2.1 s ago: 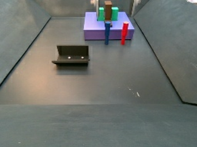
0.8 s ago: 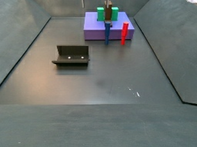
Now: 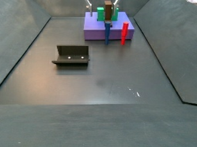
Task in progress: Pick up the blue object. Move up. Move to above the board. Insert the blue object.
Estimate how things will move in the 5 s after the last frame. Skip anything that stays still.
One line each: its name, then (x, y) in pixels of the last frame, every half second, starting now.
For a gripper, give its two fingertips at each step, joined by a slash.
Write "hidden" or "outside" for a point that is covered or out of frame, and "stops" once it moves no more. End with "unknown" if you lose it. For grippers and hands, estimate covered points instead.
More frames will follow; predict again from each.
blue peg: (107, 33) (107, 33) (107, 33) (107, 33) (108, 32) (108, 32) (109, 31) (108, 31) (109, 23) (108, 17) hidden
gripper: (91, 15)/(112, 14) (95, 19)/(115, 19) (97, 24)/(116, 24) (97, 30)/(116, 30) (98, 32)/(116, 31) (102, 31)/(111, 31) (104, 30)/(112, 29) (103, 30)/(112, 29) (103, 23)/(112, 23) outside outside

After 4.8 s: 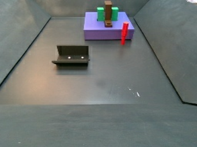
blue peg: hidden hidden hidden hidden hidden hidden (104, 2) (105, 3) (106, 4) stops
gripper: outside outside outside outside outside outside outside outside outside (103, 1)/(110, 1) (102, 4)/(109, 4)

